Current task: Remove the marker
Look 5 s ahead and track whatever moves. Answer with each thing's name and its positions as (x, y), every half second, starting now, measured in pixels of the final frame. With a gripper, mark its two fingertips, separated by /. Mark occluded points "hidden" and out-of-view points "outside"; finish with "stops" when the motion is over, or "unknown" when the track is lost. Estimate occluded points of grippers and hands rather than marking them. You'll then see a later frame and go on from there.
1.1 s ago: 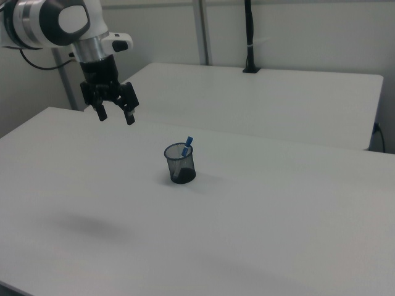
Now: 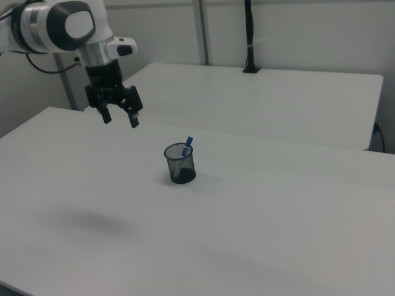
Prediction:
blue and white marker: (183, 158) (183, 158) (183, 158) (183, 158) (184, 158) (184, 158) (169, 147) (153, 135) (142, 152) (138, 166) (138, 171)
gripper: (136, 126)/(111, 122) (164, 133)/(141, 128) (188, 132)/(168, 123) (198, 139)/(183, 132) (196, 144)/(190, 141) (196, 140)/(192, 139) (195, 108)/(191, 106) (171, 105)/(167, 104) (150, 136)/(146, 135) (148, 153)/(144, 151) (149, 145)/(133, 139)

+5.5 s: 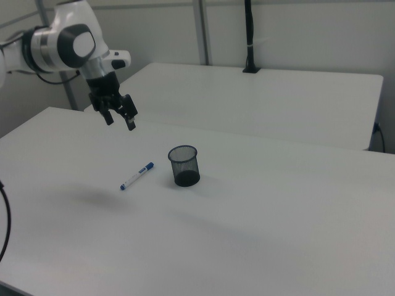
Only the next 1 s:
gripper: (133, 129)/(113, 124) (127, 127)/(102, 124) (121, 131)/(95, 129)

